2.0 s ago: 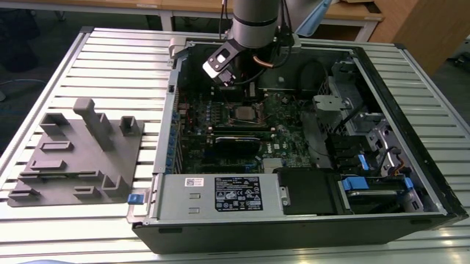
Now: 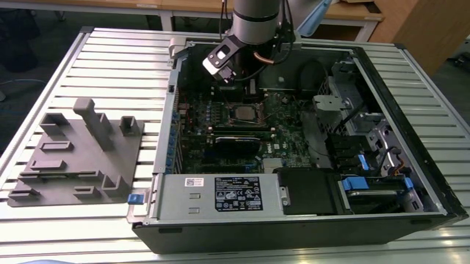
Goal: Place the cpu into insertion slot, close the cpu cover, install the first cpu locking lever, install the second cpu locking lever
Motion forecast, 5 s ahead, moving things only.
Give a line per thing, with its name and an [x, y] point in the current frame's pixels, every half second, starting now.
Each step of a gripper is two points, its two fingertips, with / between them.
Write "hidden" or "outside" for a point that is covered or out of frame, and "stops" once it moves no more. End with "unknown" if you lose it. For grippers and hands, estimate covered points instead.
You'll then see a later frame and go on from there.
gripper: [248, 103]/[248, 103] [248, 99]/[248, 99] [248, 97]/[248, 97] [248, 96]/[248, 96] [248, 96]/[248, 96] [250, 96]/[250, 96] [251, 96]/[251, 96] [251, 96]/[251, 96] [252, 96]/[252, 96] [253, 96]/[253, 96] [256, 96]/[256, 96]

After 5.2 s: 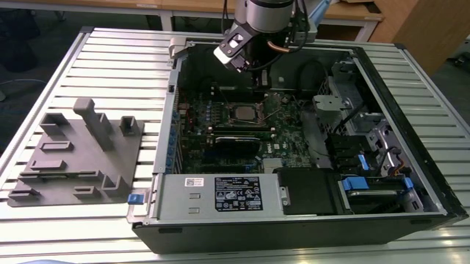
gripper: [257, 96]/[257, 96] [259, 96]/[259, 96] [261, 96]/[261, 96] [261, 96]/[261, 96] [261, 96]/[261, 96] [264, 96]/[264, 96] [267, 96]/[267, 96] [269, 96]/[269, 96] stops

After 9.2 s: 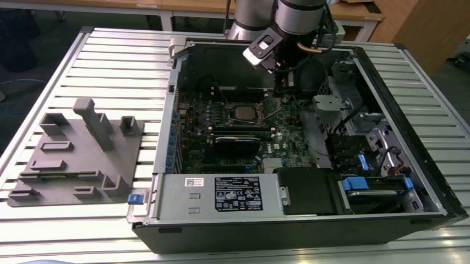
gripper: [279, 97]/[279, 97] [281, 97]/[281, 97] [283, 97]/[283, 97] [285, 97]/[285, 97] [288, 97]/[288, 97] [288, 98]/[288, 97] [288, 99]/[288, 99] stops

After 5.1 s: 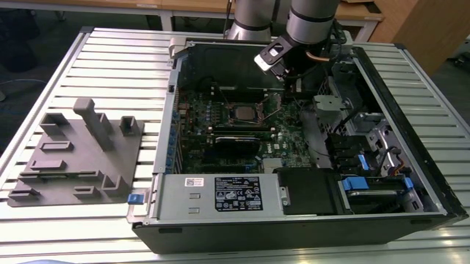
gripper: [287, 101]/[287, 101] [287, 102]/[287, 101] [287, 102]/[287, 101] [286, 102]/[286, 102] [284, 102]/[284, 102] [284, 102]/[284, 102] [283, 102]/[283, 102] [283, 102]/[283, 102] [282, 102]/[282, 102] [279, 102]/[279, 102] [273, 102]/[273, 102]

